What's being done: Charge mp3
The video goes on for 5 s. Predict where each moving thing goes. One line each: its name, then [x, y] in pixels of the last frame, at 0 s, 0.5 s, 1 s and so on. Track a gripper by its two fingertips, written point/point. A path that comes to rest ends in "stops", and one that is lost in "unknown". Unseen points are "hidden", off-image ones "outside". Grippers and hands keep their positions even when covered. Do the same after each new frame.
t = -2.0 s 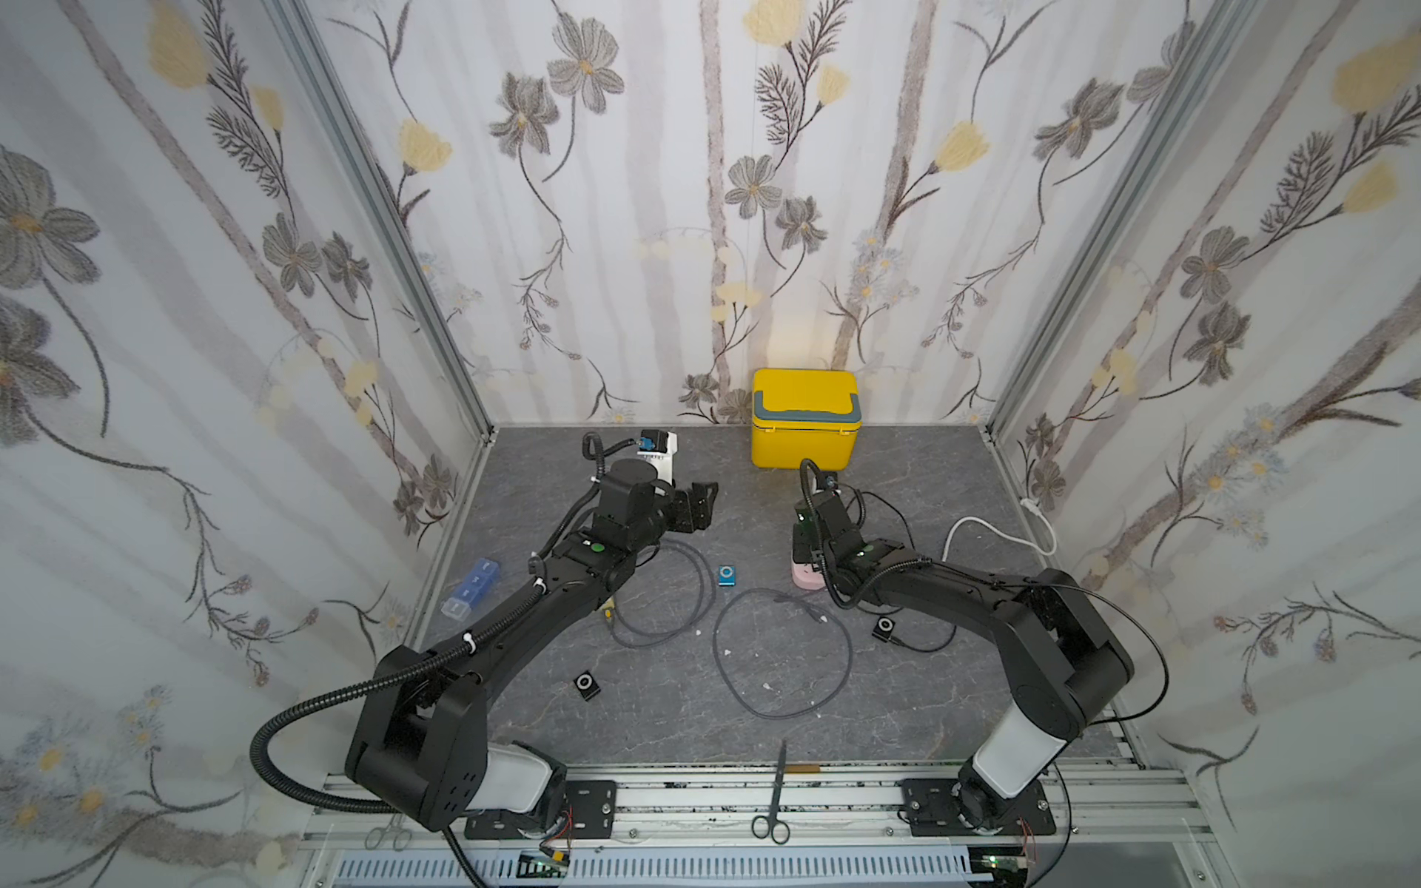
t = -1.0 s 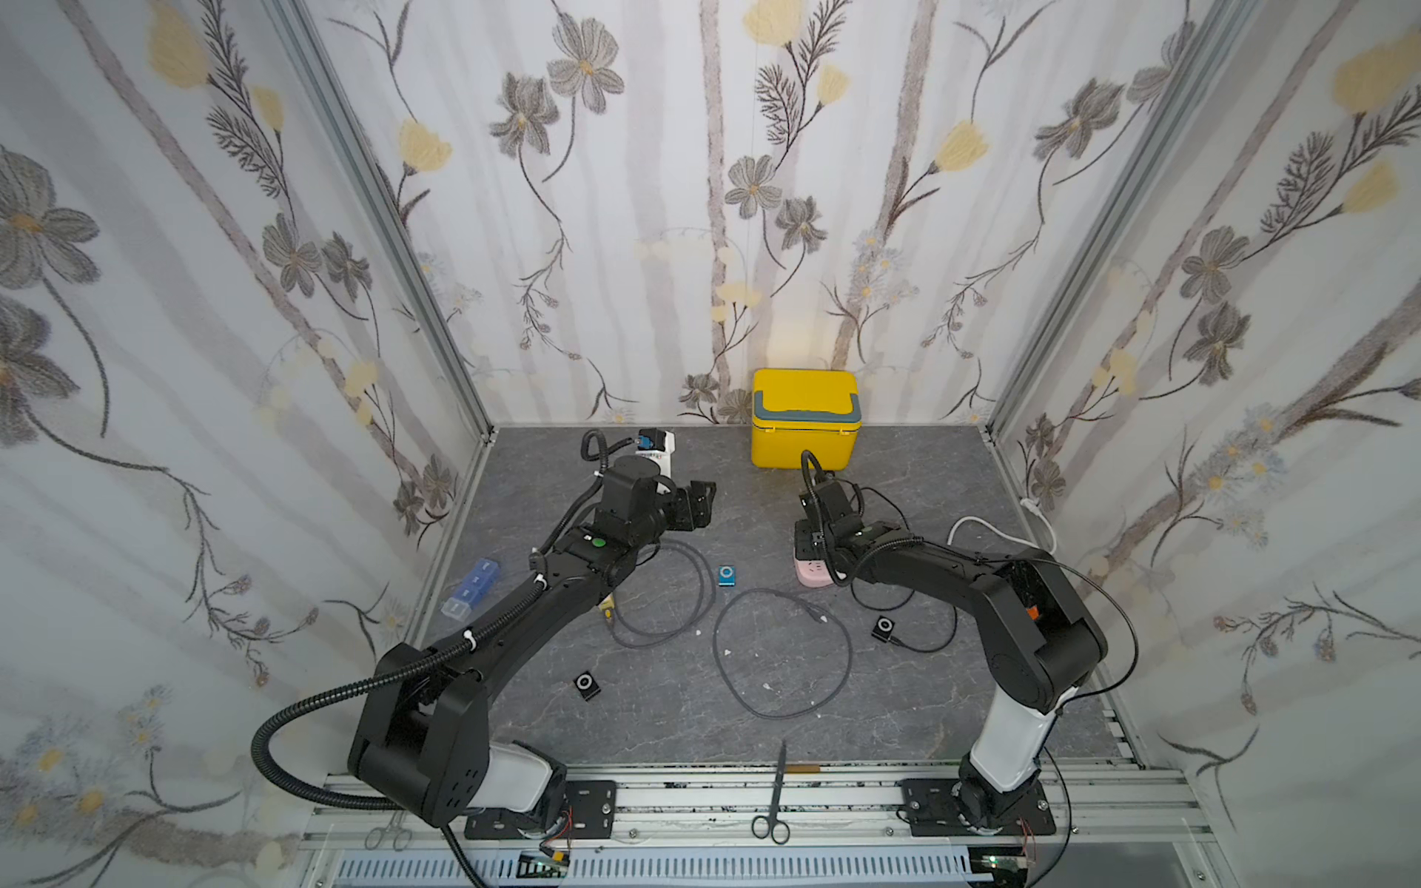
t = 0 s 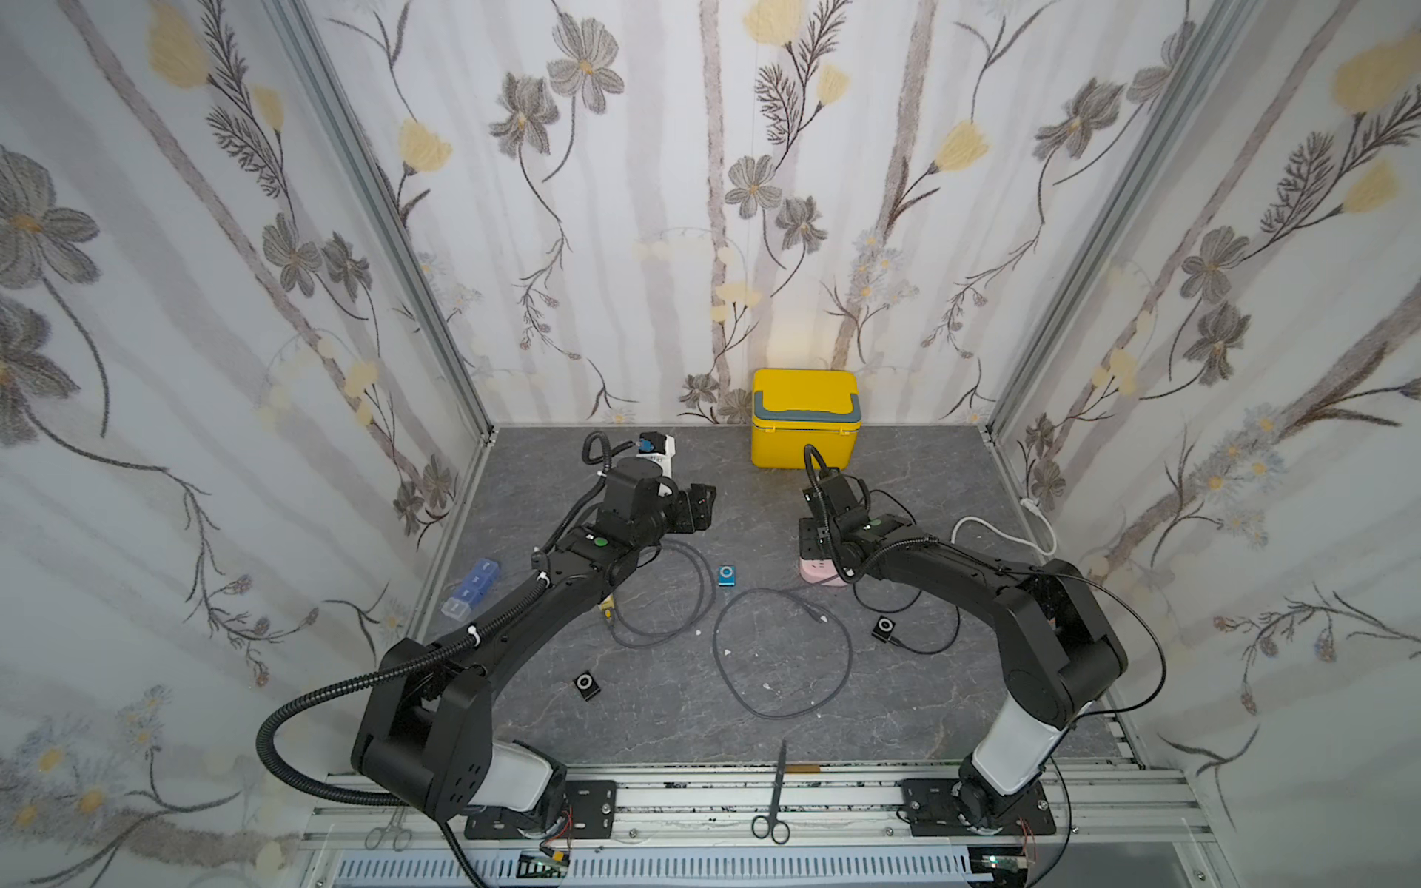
pink power strip: [824, 559] [826, 559] [826, 559] [822, 552] [817, 542] [811, 533] [799, 538] [769, 560] stops
black charging cable: [895, 575] [895, 575] [895, 575] [893, 573] [889, 569] [885, 566] [877, 567] [856, 568] stops
robot's left gripper: [672, 492]/[713, 491] [675, 493]/[715, 492] [677, 491]/[718, 490] [678, 490]/[718, 488] [679, 489]/[719, 488] [687, 493]/[727, 491] [691, 498]/[730, 497] [687, 506]/[728, 506] stops
robot's right gripper: [803, 522]/[830, 523] [810, 519]/[838, 521] [814, 522]/[842, 523] [811, 517]/[838, 518] [808, 510]/[832, 510] [801, 505]/[821, 503] [783, 510]/[808, 506] [743, 531]/[768, 526] [738, 529]/[764, 525] [728, 549]/[749, 545] [714, 548]/[721, 544]

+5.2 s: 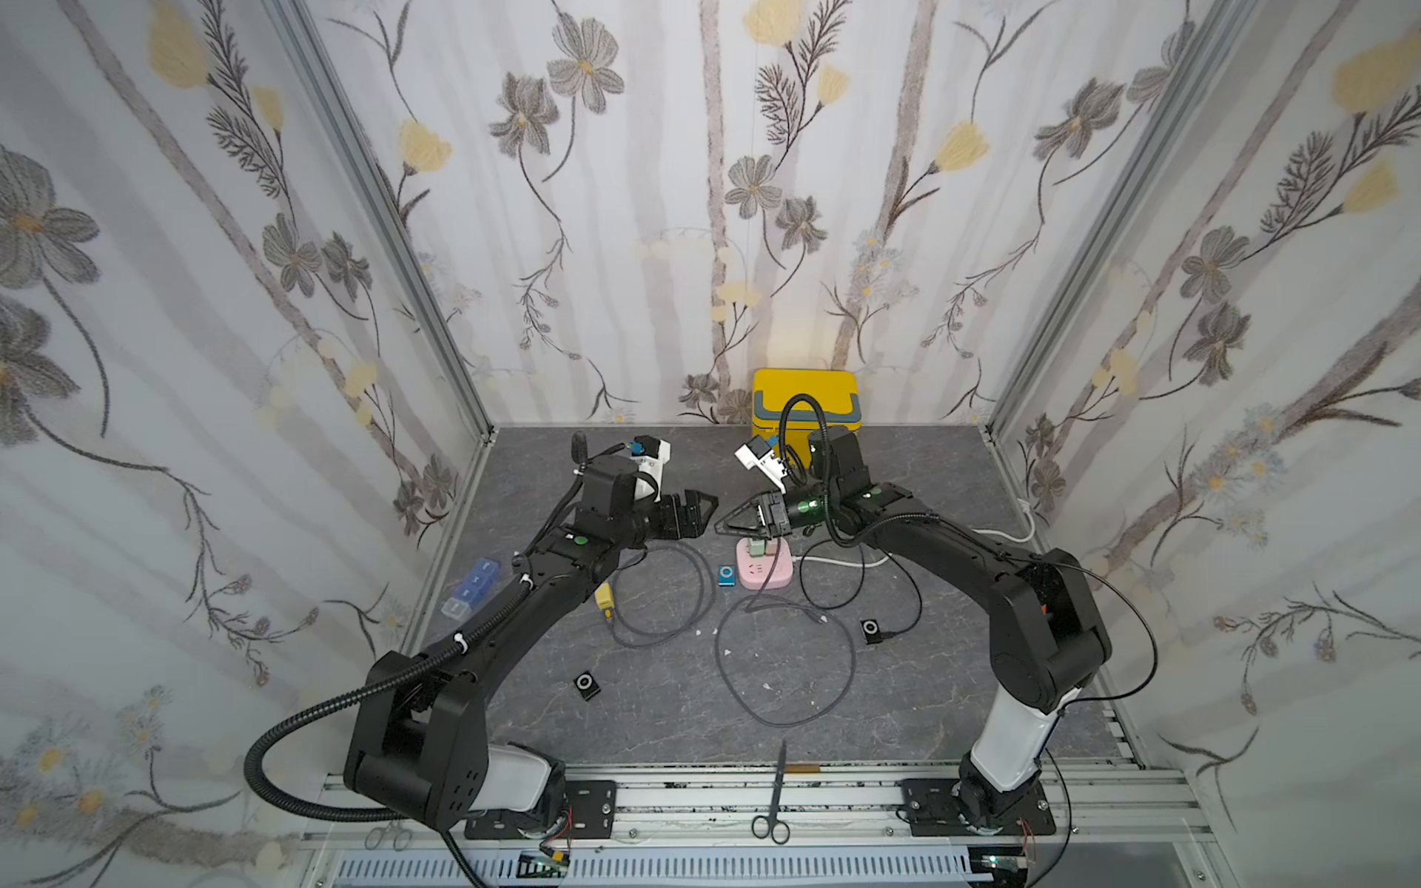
pink power strip: [764, 562] [764, 562] [767, 562] [781, 559] [806, 555] stops
robot's left gripper: [674, 501]/[716, 501] [683, 545]/[713, 549] [728, 570]/[734, 571] [748, 567]/[752, 568] [762, 529]/[774, 531] [696, 520]/[718, 521] [689, 541]/[711, 543] [681, 547]/[703, 548] [678, 558]/[699, 560] [702, 622]/[725, 633] [715, 643]/[748, 666]
robot's right gripper: [716, 530]/[718, 524] [802, 502]/[817, 500] [853, 555]/[867, 557] [857, 568]/[872, 570] [845, 603]/[861, 605] [818, 629]/[835, 629] [792, 596]/[812, 595] [778, 608]/[792, 605] [778, 609]/[778, 609] [763, 606]/[763, 606] [741, 592]/[741, 592]

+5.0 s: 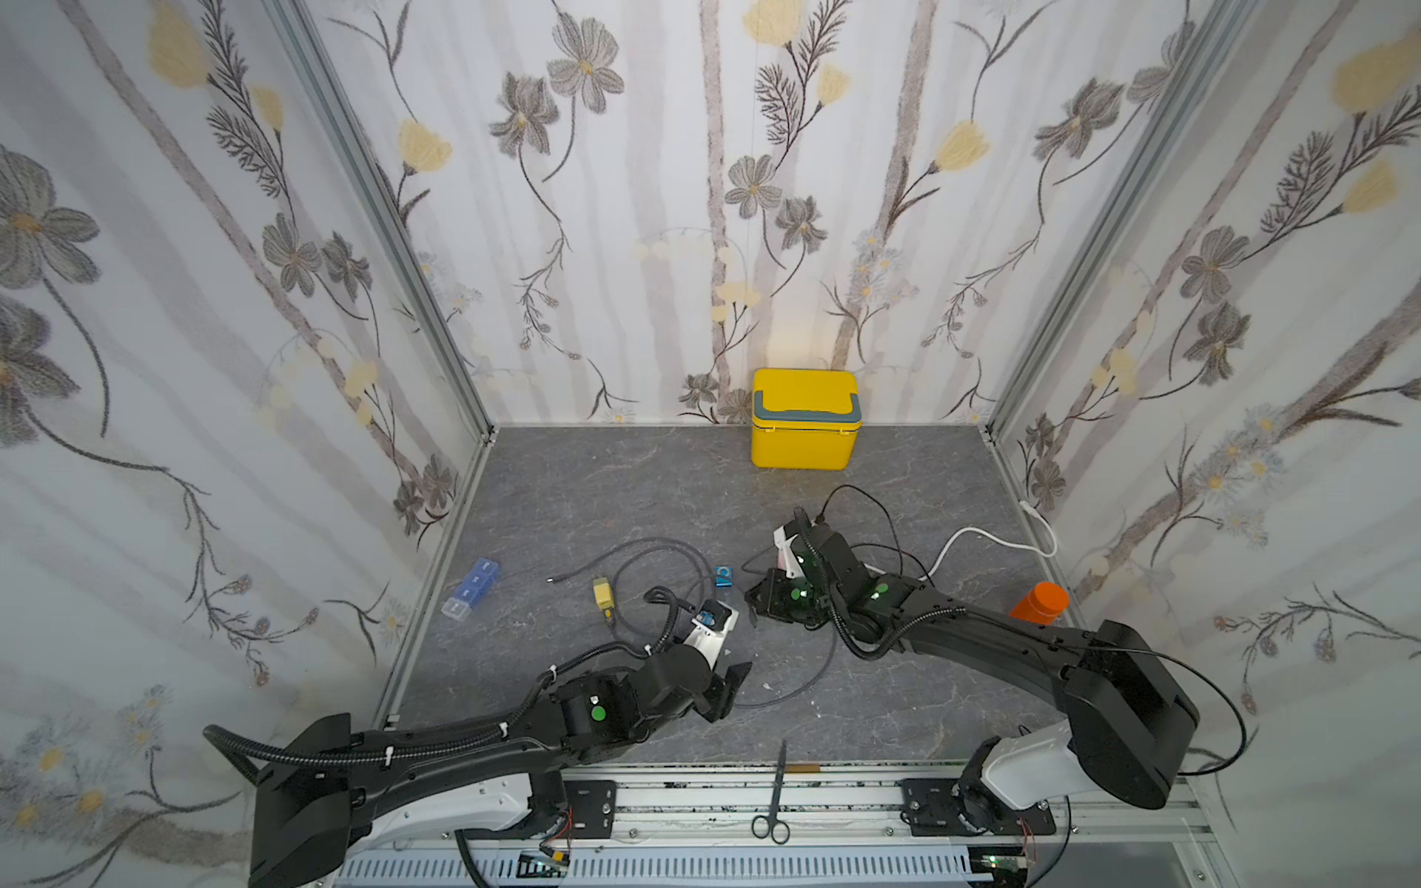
robot's left gripper: [715, 643]/[748, 666] [732, 618]/[759, 636] [737, 615]/[739, 616] [722, 598]/[725, 600] [736, 581]/[739, 582] [754, 586]/[756, 587] [762, 578]/[763, 579] [750, 570]/[756, 572] [750, 576]/[756, 577] [752, 578]/[754, 579] [751, 545]/[752, 547]
robot's right gripper: [741, 592]/[741, 592] [730, 599]/[730, 599] [732, 600]/[732, 600] [740, 579]/[760, 578] [777, 605]/[800, 578] [768, 594]/[791, 560] [760, 591]/[761, 589] [771, 588]/[771, 587] [768, 594]/[768, 594] [767, 596]/[768, 593] [791, 612]/[806, 587]

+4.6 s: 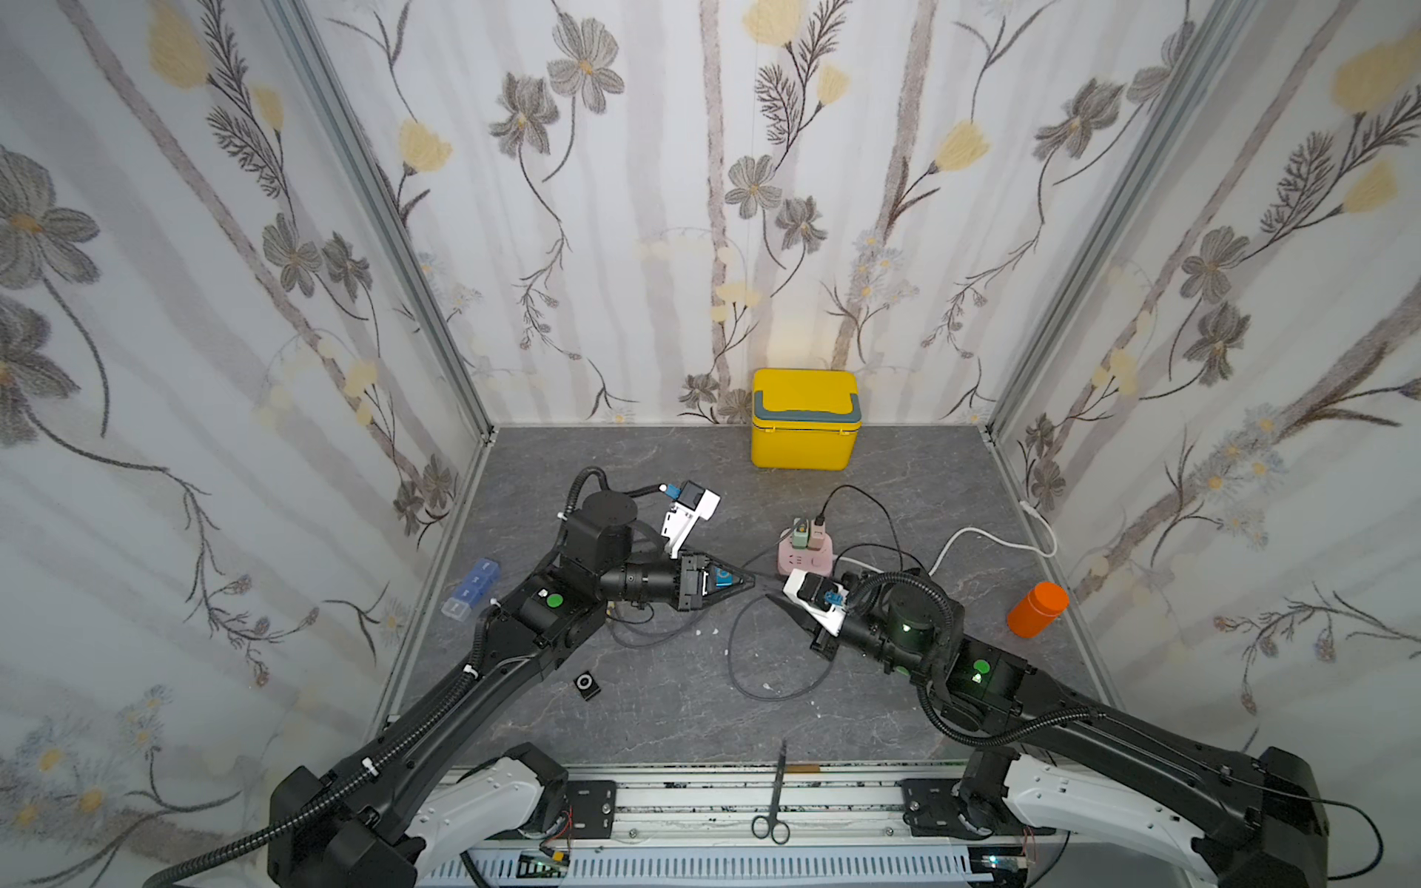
grey charging cable: [782, 630] [786, 625] [791, 619] [795, 618] [799, 617] [804, 615] [813, 613] [817, 606] stops
robot's left gripper: [751, 578]/[753, 579] [751, 543]/[753, 544] [758, 541]/[760, 542] [770, 544]/[771, 546] [779, 548]/[780, 550] [782, 543]/[784, 545] [723, 506]/[746, 512] [718, 560]/[738, 561] [715, 568]/[741, 570] [717, 570]/[738, 573] [719, 577]/[733, 580]
robot's right gripper: [766, 600]/[775, 584] [785, 613]/[797, 589] [801, 595]/[794, 571] [798, 578]/[794, 564] [796, 573]/[794, 568] [797, 569]/[797, 568] [838, 532]/[838, 532] [886, 490]/[886, 490] stops

